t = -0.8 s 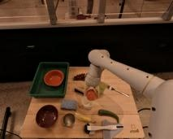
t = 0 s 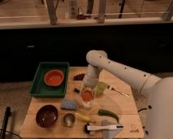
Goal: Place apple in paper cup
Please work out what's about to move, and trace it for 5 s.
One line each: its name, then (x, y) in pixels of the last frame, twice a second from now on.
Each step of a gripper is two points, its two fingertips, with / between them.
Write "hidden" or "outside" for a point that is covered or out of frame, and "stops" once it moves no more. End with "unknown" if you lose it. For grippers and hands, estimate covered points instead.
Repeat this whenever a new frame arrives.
red apple: (87, 96) (88, 101) stops
robot's right gripper: (96, 101)/(77, 97) (96, 101)/(76, 97) (97, 99)/(78, 95) (97, 97)/(78, 93) stops

